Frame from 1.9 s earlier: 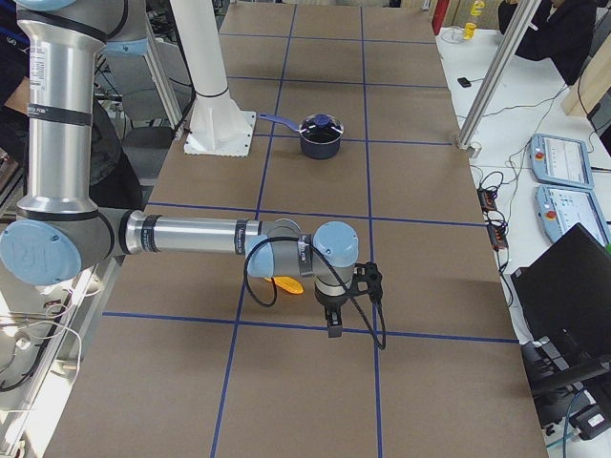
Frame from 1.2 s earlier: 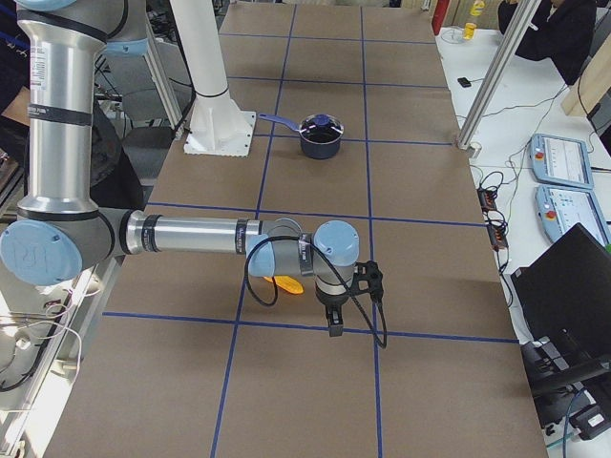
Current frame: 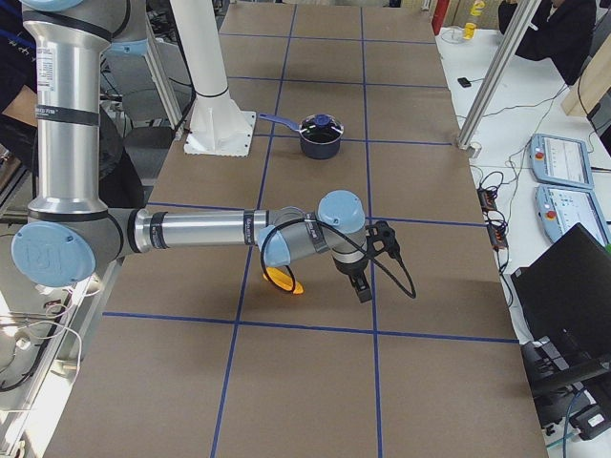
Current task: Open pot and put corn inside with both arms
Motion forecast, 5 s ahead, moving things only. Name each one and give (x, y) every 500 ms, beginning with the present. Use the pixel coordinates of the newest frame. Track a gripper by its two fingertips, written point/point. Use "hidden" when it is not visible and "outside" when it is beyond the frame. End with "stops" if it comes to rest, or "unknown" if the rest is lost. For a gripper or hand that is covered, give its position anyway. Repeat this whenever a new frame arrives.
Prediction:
glass lid with blue knob: (322, 127) (322, 127) (322, 127) (322, 127) (322, 127) (322, 127) (321, 124) (321, 120) (324, 90) (321, 69) (316, 53)
robot's left gripper: outside/(338, 1) (350, 12)/(343, 17) (344, 47)/(341, 55) (328, 82)/(327, 92) (323, 111)/(324, 123) (319, 117)/(320, 130) (319, 119)/(320, 130) (320, 113)/(320, 122) (324, 80)/(320, 88) (321, 63)/(316, 70) (318, 49)/(311, 55)

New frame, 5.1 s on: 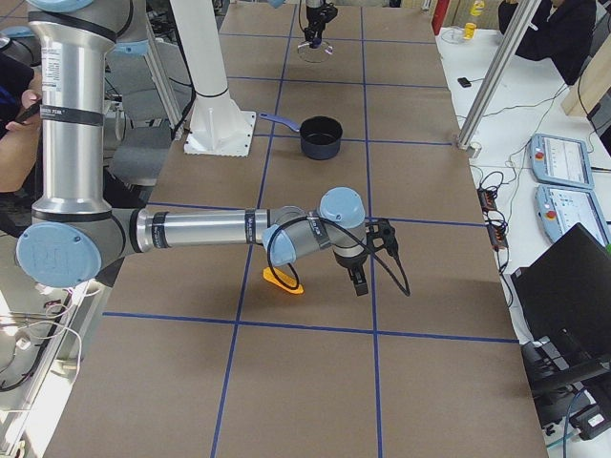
yellow corn cob: (283, 281) (283, 281) (283, 281) (283, 281) (283, 281) (283, 281) (283, 281) (283, 281) (285, 275) (296, 248) (306, 221)
robot's left gripper: (316, 48)/(309, 54) (313, 53)/(306, 58) (314, 55)/(307, 60) (321, 46)/(312, 53) (331, 16)/(325, 23) outside/(326, 2) stops
robot's right gripper: (350, 260)/(360, 289) (350, 260)/(360, 289) (350, 260)/(360, 289) (350, 259)/(360, 289) (351, 258)/(361, 288) (351, 244)/(358, 273) (326, 242)/(326, 269) (300, 259)/(296, 284) (295, 273)/(292, 291) (297, 271)/(296, 280) (316, 217)/(316, 226)

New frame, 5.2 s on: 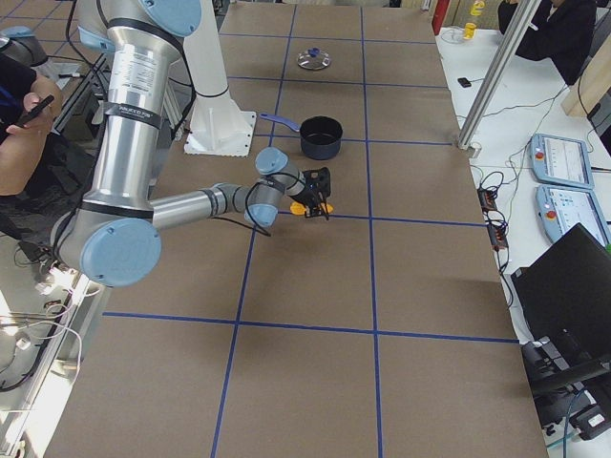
yellow corn cob: (311, 208) (314, 184) (318, 160) (321, 137) hidden hidden hidden (321, 137) stops
robot's right gripper: (329, 187)/(330, 196) (341, 132)/(341, 141) (329, 123)/(329, 132) (330, 116)/(329, 136) (362, 125)/(364, 145) (390, 160)/(397, 182) (372, 235)/(382, 262) (327, 286)/(328, 318) (321, 292)/(321, 324) stops

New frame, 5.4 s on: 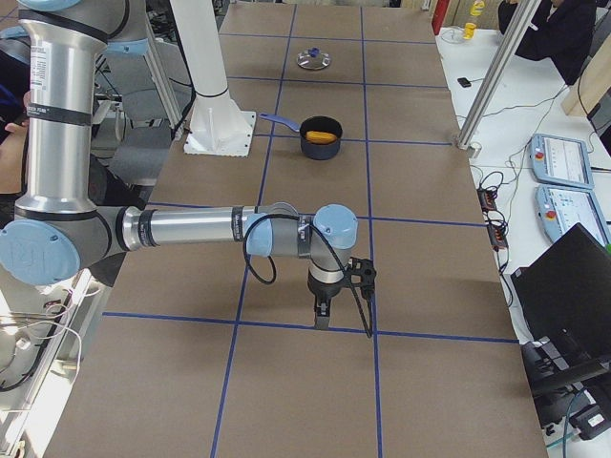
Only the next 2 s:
robot's left gripper: outside/(321, 5) outside/(321, 4) (327, 5)/(325, 11) (332, 13)/(329, 20) (329, 15)/(325, 23)

